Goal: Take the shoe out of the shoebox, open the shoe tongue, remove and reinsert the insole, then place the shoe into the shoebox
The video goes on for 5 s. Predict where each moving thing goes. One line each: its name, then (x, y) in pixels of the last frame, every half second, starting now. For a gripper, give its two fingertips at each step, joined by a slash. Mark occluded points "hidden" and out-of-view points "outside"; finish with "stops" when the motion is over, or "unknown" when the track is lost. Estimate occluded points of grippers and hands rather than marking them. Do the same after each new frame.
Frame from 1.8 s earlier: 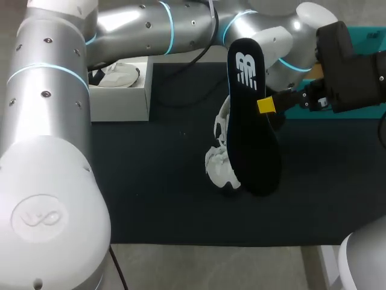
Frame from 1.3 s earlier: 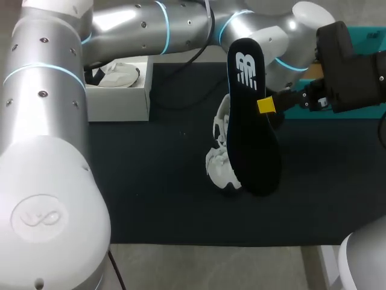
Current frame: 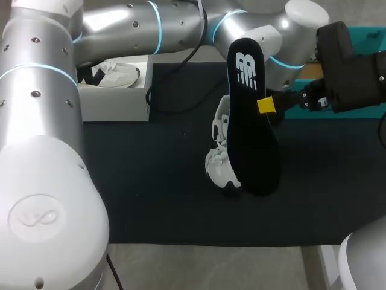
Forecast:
black and blue insole: (252, 121) (252, 121) (252, 121) (260, 110) (275, 92) (289, 74) (292, 61) (294, 50) (294, 39) (286, 27) (279, 15)
robot's left gripper: (247, 132)/(237, 134) (258, 111)/(235, 121) (265, 85)/(238, 98) (263, 84)/(236, 97) (270, 53)/(245, 73) (259, 16)/(236, 45) outside/(229, 30) outside/(231, 29) outside/(239, 19) outside/(249, 33) (259, 8)/(254, 42)
robot's right gripper: (259, 109)/(259, 109) (259, 109)/(259, 109) (259, 109)/(259, 109) (259, 109)/(259, 109) (268, 88)/(268, 88) (302, 61)/(302, 61) (311, 35)/(311, 35) (306, 21)/(306, 21) (307, 13)/(307, 13) (305, 7)/(305, 8) (287, 1)/(287, 2)

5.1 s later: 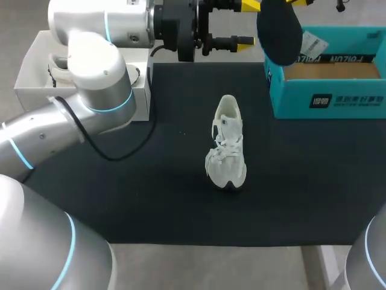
black and blue insole: (278, 13) (271, 8) (267, 9) (261, 7) (258, 4) (257, 2) (260, 6) (264, 11) stops
robot's left gripper: (259, 11)/(255, 41) (262, 20)/(260, 33) (265, 29)/(265, 30) (257, 21)/(257, 22) (253, 12)/(253, 13) (254, 4)/(254, 6) outside outside outside outside outside
robot's right gripper: (285, 1)/(285, 2) outside (273, 1)/(273, 2) outside outside/(304, 14) outside/(302, 19) outside/(301, 20) outside/(302, 23) outside/(302, 25) stops

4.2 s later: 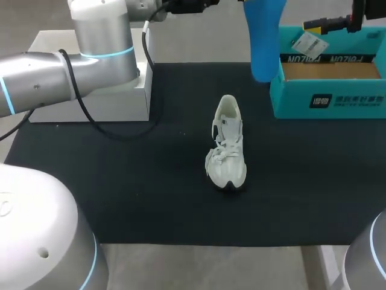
robot's left gripper: outside outside outside (264, 0)/outside (264, 5)/(264, 4) (261, 4)/(261, 2) (260, 6)/(261, 4) (258, 4)/(258, 2) (256, 2)/(256, 1) (255, 4)/(255, 3) (254, 5)/(254, 3)
robot's right gripper: outside/(302, 25) outside/(302, 26) outside/(301, 26) outside/(304, 25) outside outside outside outside outside stops

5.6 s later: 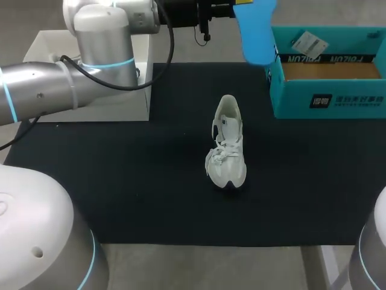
black and blue insole: (256, 12) (255, 13) (255, 13) (253, 13) (253, 13) (251, 14) (250, 16) (249, 18) (249, 20) (250, 20) (246, 16)
robot's left gripper: (252, 4)/(252, 3) (251, 5)/(251, 4) (251, 5)/(251, 4) (248, 7)/(248, 5) (249, 4)/(249, 3) (249, 8)/(249, 7) (248, 7)/(248, 6) (246, 1)/outside (244, 2)/(244, 1) (243, 2)/(243, 2) outside
robot's right gripper: outside outside outside outside/(302, 9) (288, 0)/(290, 34) (296, 10)/(290, 42) (294, 4)/(288, 38) stops

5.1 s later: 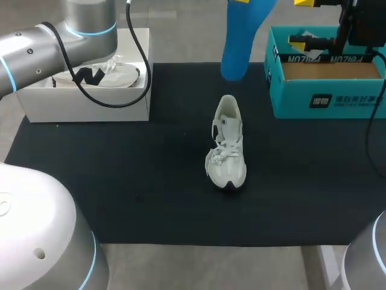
black and blue insole: (245, 16) (245, 11) (244, 6) (243, 1) (245, 3) (248, 4) (252, 8) (255, 8) (258, 7) (259, 7) (264, 6)
robot's left gripper: outside outside outside outside outside/(247, 1) (243, 16)/(243, 17) (248, 27)/(247, 28) (252, 25)/(252, 26) (256, 23)/(256, 24) (245, 19)/(243, 38) (198, 35)/(188, 66)
robot's right gripper: (294, 3)/(288, 38) (294, 4)/(288, 38) (294, 4)/(288, 38) (294, 4)/(288, 38) (294, 4)/(288, 38) (293, 3)/(288, 37) (277, 2)/(276, 33) (265, 14)/(266, 23) (262, 20)/(262, 22) (264, 18)/(264, 20) (268, 15)/(268, 17)

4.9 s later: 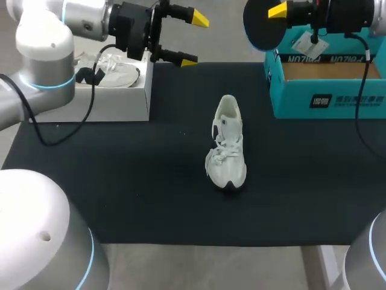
black and blue insole: (264, 6) (264, 6) (262, 5) (260, 5) (254, 11) (247, 25) (243, 48) (241, 58) (236, 64) (232, 71) (229, 79)
robot's left gripper: (208, 27)/(199, 58) (149, 54)/(136, 81) (128, 54)/(116, 83) stops
robot's right gripper: (268, 16)/(268, 17) (269, 10)/(269, 11) (266, 5)/(267, 6) (262, 6)/(263, 6) (246, 16)/(247, 17) (250, 40)/(251, 40) (244, 67)/(245, 67) (241, 72)/(242, 72) (236, 77)/(236, 77) (233, 83)/(234, 83) (231, 94)/(231, 94)

